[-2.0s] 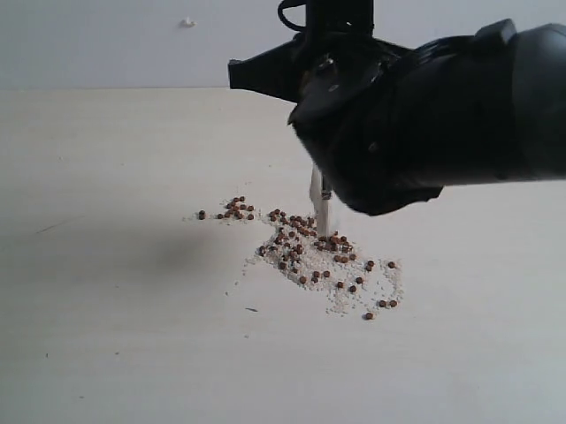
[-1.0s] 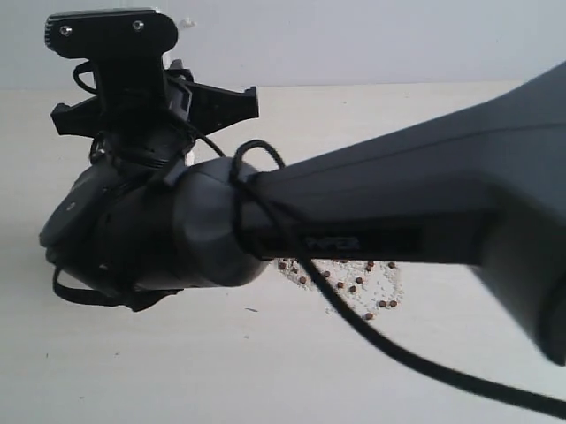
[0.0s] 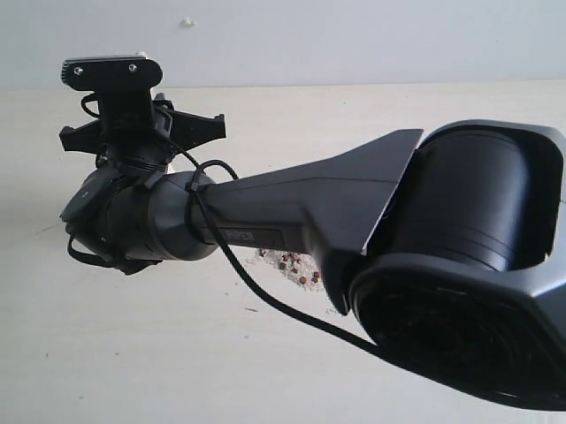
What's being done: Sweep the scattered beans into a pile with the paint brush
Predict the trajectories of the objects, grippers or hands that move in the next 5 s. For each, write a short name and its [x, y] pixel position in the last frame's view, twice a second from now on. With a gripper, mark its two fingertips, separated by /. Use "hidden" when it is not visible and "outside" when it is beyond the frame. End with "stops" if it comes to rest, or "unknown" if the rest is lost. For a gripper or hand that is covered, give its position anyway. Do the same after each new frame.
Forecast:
wooden-handled paint brush: [164, 168] [174, 172] [211, 176] [230, 175] [207, 158] [205, 151] [204, 144] [226, 149] [234, 148] [219, 119] [215, 118]
robot's right gripper: [150, 100]/[159, 99] [158, 102]/[167, 101] [210, 111]/[218, 109] [226, 114]/[233, 112] [182, 84]/[191, 82] [139, 63]/[148, 62] [174, 82]/[183, 81] [228, 88]/[235, 88] [231, 92]/[238, 91] [206, 44]/[215, 42] [208, 51]/[217, 51]

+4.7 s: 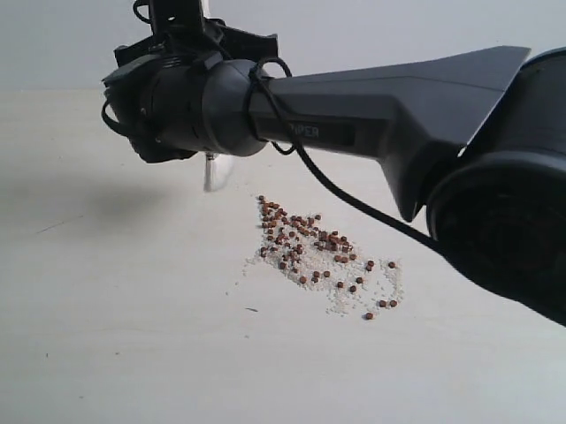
wooden-handled paint brush: [212, 102] [218, 129] [223, 157] [232, 163] [241, 169] [247, 172] [245, 150] [234, 128] [226, 148] [249, 158] [252, 148]
robot's right gripper: [207, 32]/[216, 32] [219, 65]/[228, 66] [235, 90]/[243, 91] [246, 101]/[254, 102] [248, 104]/[256, 104] [249, 106]/[257, 105] [245, 95]/[252, 94] [217, 35]/[225, 34] [232, 77]/[240, 78] [255, 92]/[263, 91] [250, 87]/[257, 86]

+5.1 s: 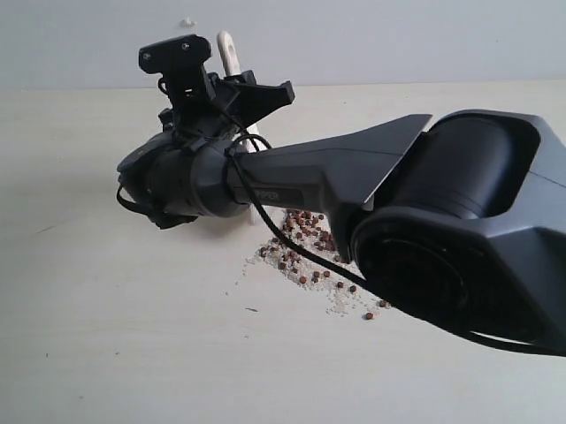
wooden-handled paint brush: [249, 143] [207, 129] [184, 124] hidden [507, 181] [540, 209] [513, 196] [519, 187] [547, 175] [531, 209] [533, 222]
robot's right gripper: [245, 76]/[252, 74] [184, 40]/[193, 37] [178, 41]/[187, 38] [322, 11]/[335, 8] [515, 28]/[531, 26] [545, 85]/[559, 85] [506, 93]/[518, 93] [490, 123]/[500, 123] [475, 138]/[484, 135] [482, 101]/[491, 103] [541, 126]/[552, 127]

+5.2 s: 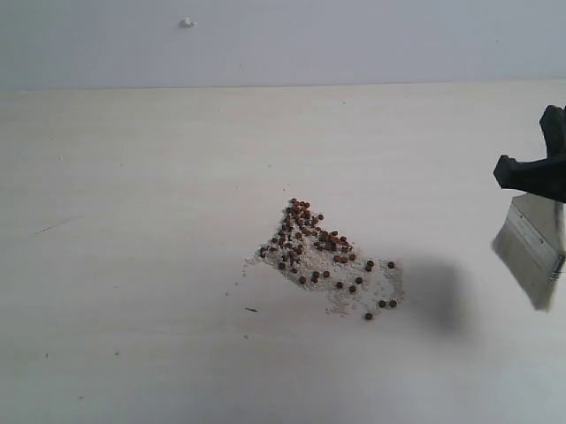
wooden-handled paint brush: [541, 219] [531, 202] [461, 218] [385, 216] [362, 200] [391, 207] [431, 228] [427, 255] [371, 238] [357, 226] [380, 237]
brown beans and white grains: [320, 254] [320, 254] [320, 254] [316, 253] [313, 253] [313, 253] [313, 253] [313, 253] [308, 251] [305, 250] [304, 249]
robot's right gripper: [548, 112]/[559, 112] [541, 102]/[552, 102] [460, 133]/[470, 133] [370, 140]/[379, 140] [345, 132]/[353, 132] [361, 99]/[370, 99] [426, 118]/[437, 119] [414, 177]/[424, 177] [364, 171]/[372, 171] [306, 131]/[314, 131] [347, 101]/[357, 100]

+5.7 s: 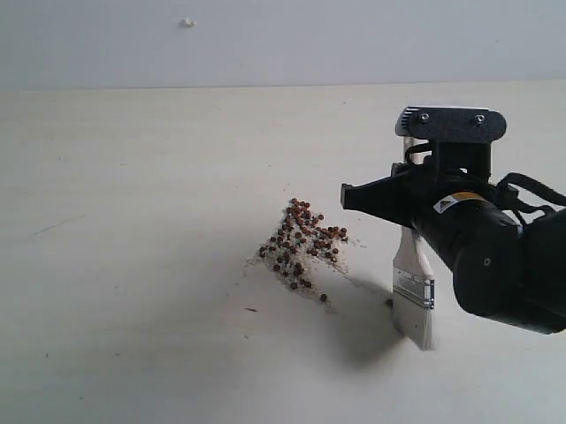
wooden-handled paint brush: [412, 253] [347, 208] [348, 197] [354, 186] [329, 218] [307, 249] [261, 217] [241, 228] [272, 203] [261, 177] [313, 155]
robot's right gripper: [397, 171]/[407, 171] [334, 138]/[343, 138] [321, 131]/[329, 130] [312, 98]/[321, 94] [277, 134]/[285, 129] [251, 174]/[259, 169] [212, 143]/[220, 139] [202, 154]/[209, 152] [250, 126]/[258, 125] [233, 106]/[241, 104] [256, 73]/[264, 69]

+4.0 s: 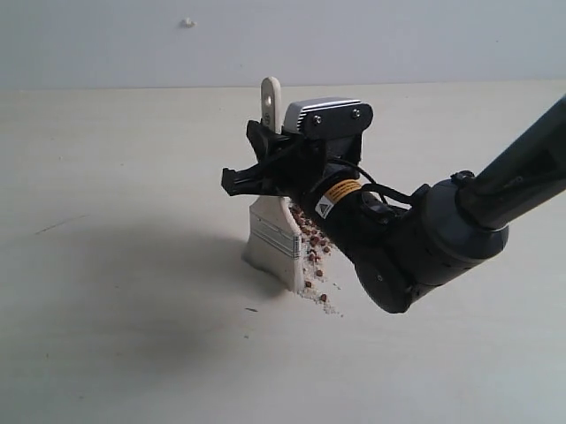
wooden-handled paint brush: [272, 203] [261, 177] [313, 155] [377, 191] [366, 242] [347, 264] [330, 244] [318, 216] [323, 194] [322, 228] [309, 258]
robot's right gripper: [250, 126]/[258, 125] [233, 106]/[241, 104] [256, 73]/[264, 69] [305, 152]/[306, 146] [272, 219]/[272, 210] [263, 244]/[262, 236] [254, 221]/[254, 214] [240, 180]/[241, 173] [244, 183]/[244, 176] [262, 239]/[261, 231] [230, 243]/[230, 235]

